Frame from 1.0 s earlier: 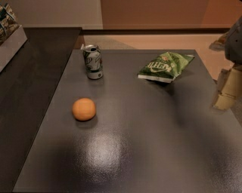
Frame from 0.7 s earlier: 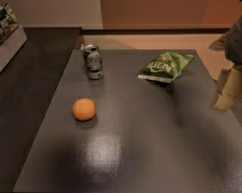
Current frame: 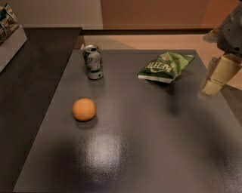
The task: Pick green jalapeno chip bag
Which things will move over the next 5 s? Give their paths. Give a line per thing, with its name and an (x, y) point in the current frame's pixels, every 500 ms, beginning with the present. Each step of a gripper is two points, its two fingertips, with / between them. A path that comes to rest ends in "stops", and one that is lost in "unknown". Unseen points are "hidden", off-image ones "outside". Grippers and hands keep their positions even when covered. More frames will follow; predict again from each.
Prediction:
green jalapeno chip bag: (166, 67) (166, 67) (166, 67) (166, 67) (166, 67) (166, 67) (166, 67) (166, 66) (167, 64) (170, 61) (172, 53)
robot gripper: (202, 96)/(205, 38) (186, 86)/(196, 36) (173, 80)/(188, 37) (167, 79)/(183, 40) (160, 78)/(178, 43) (156, 78)/(174, 46) (157, 80)/(174, 50) (160, 78)/(168, 64) (165, 75)/(168, 70) (169, 71)/(172, 66) (172, 63)/(174, 59)

